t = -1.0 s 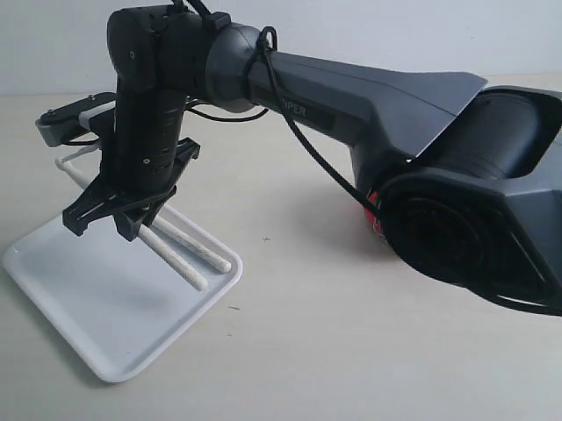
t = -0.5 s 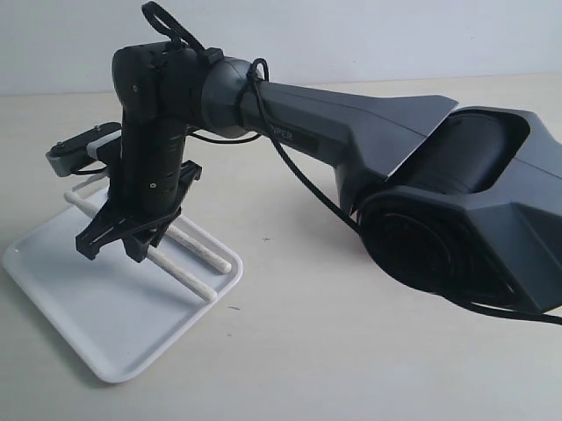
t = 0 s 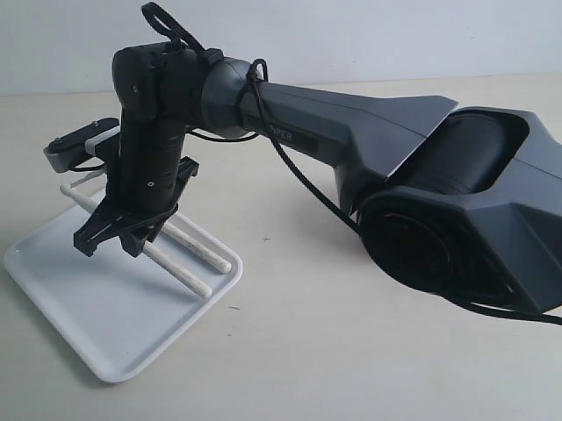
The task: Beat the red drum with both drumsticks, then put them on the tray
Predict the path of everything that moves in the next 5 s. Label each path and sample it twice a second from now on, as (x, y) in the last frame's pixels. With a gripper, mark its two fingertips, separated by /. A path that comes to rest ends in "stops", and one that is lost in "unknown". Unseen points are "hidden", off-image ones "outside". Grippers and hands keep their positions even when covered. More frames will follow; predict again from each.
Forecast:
pale wooden drumstick: (137, 241) (142, 253) stops
robot's right gripper: (132, 250)/(143, 241) (131, 253)/(149, 237) (139, 222)/(141, 221) (163, 138)/(164, 138) (388, 127)/(388, 127) outside (506, 168)/(507, 168) (505, 168)/(506, 168) outside outside outside

